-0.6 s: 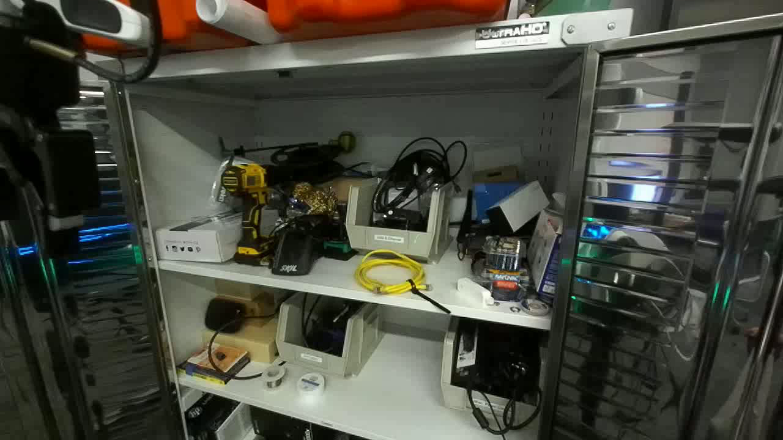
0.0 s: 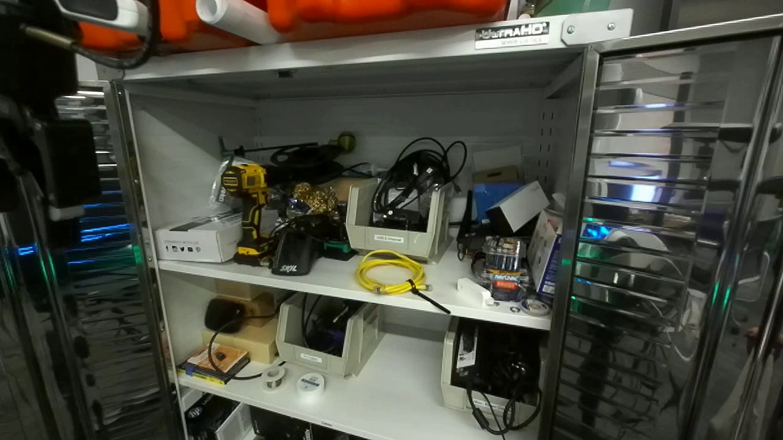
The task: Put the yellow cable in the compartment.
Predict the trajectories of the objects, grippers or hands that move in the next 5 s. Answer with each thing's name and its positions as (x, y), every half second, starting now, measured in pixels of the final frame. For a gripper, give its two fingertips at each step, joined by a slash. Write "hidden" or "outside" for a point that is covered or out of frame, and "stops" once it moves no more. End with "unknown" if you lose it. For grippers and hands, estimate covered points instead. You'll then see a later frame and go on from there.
coiled yellow cable: (390, 273) (390, 273) (390, 273) (390, 273) (390, 273) (390, 273) (390, 273) (390, 273) (392, 273) (387, 276) (373, 278)
gripper: (68, 244)/(9, 214) (165, 266)/(112, 235) (313, 300)/(267, 266) (391, 315)/(349, 286) (421, 298)/(385, 275) (421, 279)/(388, 260) (415, 287)/(383, 268) (416, 299)/(384, 280) (414, 303)/(386, 287) (407, 292)/(398, 287) (397, 295)/(391, 292)

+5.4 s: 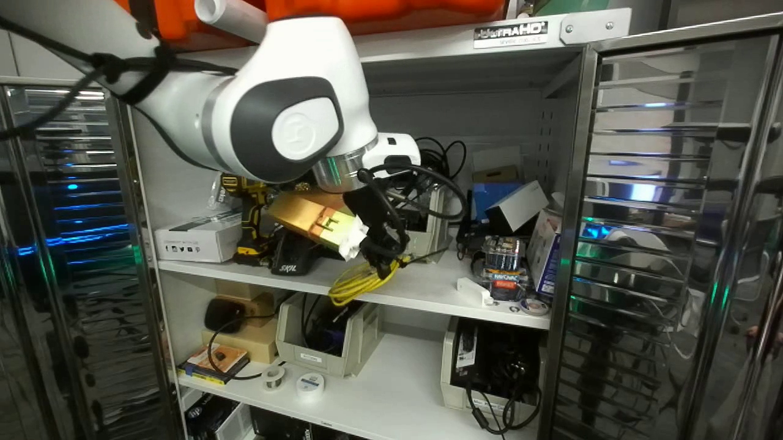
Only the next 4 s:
coiled yellow cable: (365, 280) (384, 226) (389, 165) (396, 171) (394, 188) (388, 207) stops
gripper: (386, 276)/(381, 274) (390, 210)/(385, 209) (386, 154)/(382, 153) (395, 140)/(391, 139) (432, 189)/(425, 186) (417, 190)/(391, 177) (413, 192)/(380, 173) (366, 217)/(335, 191) (336, 238)/(297, 215)

